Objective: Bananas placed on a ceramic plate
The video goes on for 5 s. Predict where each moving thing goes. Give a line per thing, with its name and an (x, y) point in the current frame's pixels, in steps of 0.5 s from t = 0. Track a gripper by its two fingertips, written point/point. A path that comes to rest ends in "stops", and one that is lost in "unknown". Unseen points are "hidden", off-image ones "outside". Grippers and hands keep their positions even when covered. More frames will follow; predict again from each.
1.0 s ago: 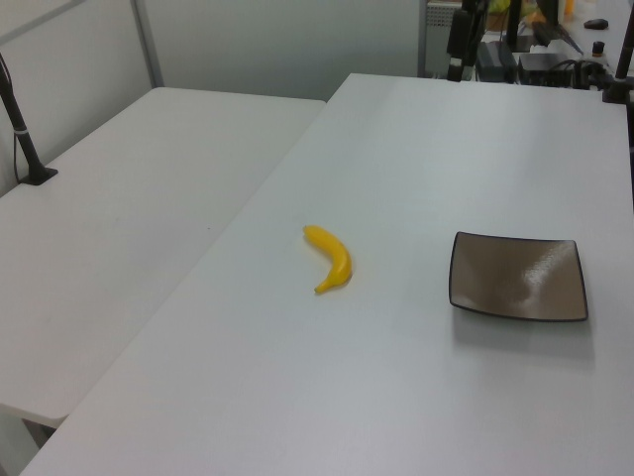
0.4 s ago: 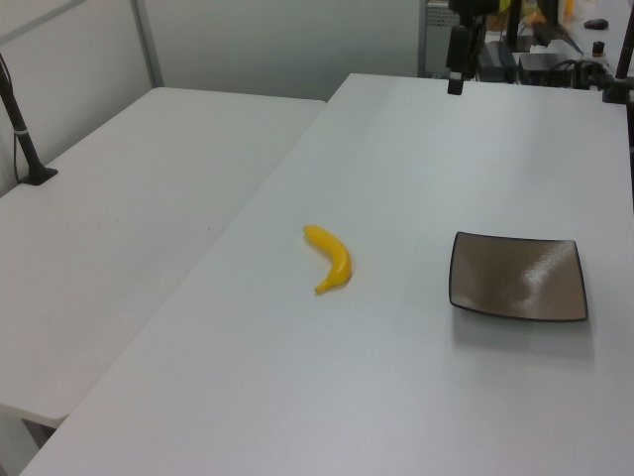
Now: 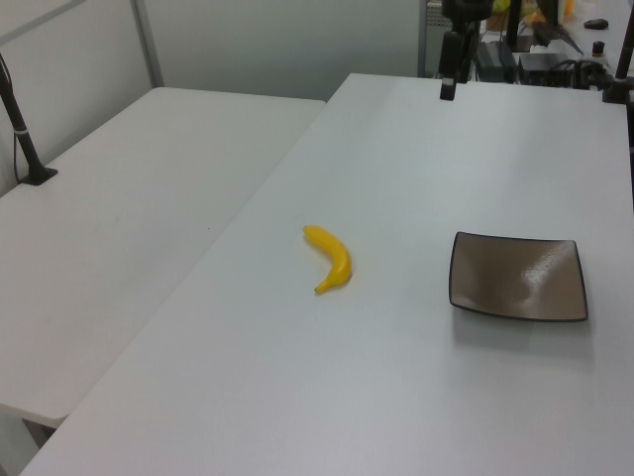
yellow banana: (336, 256) (336, 256) (336, 256) (336, 256) (336, 256) (336, 256) (336, 256) (338, 255) (335, 246) (356, 186) (431, 141)
gripper: (460, 84)/(447, 100) (423, 87)/(395, 98) (398, 126)/(360, 137) (373, 175)/(334, 184) (361, 216)/(322, 228) (357, 228)/(319, 240) (353, 237)/(319, 249) (342, 246)/(330, 251) (340, 241)/(328, 245) (360, 179)/(348, 184) (436, 134)/(428, 140)

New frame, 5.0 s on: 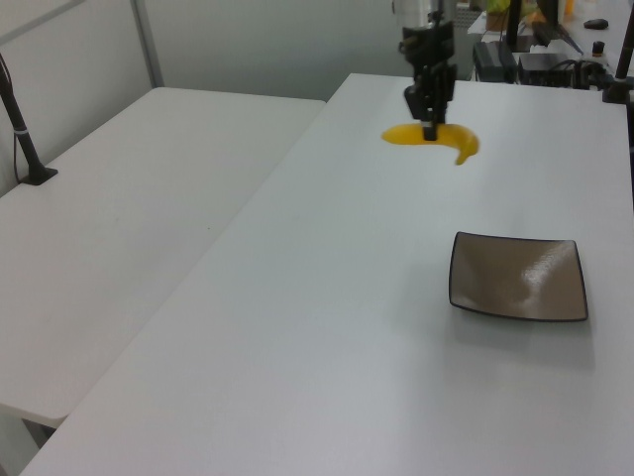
yellow banana: (437, 138) (492, 160) (523, 194) (522, 229) (516, 253) (520, 257) (520, 260) (520, 267) stops
gripper: (441, 133)/(433, 140) (495, 150)/(489, 157) (525, 192)/(519, 200) (521, 223)/(515, 232) (518, 247)/(510, 256) (522, 250)/(514, 259) (522, 250)/(515, 259) (523, 248)/(514, 259) (530, 239)/(514, 263) (515, 206)/(494, 237) (494, 121)/(468, 145)

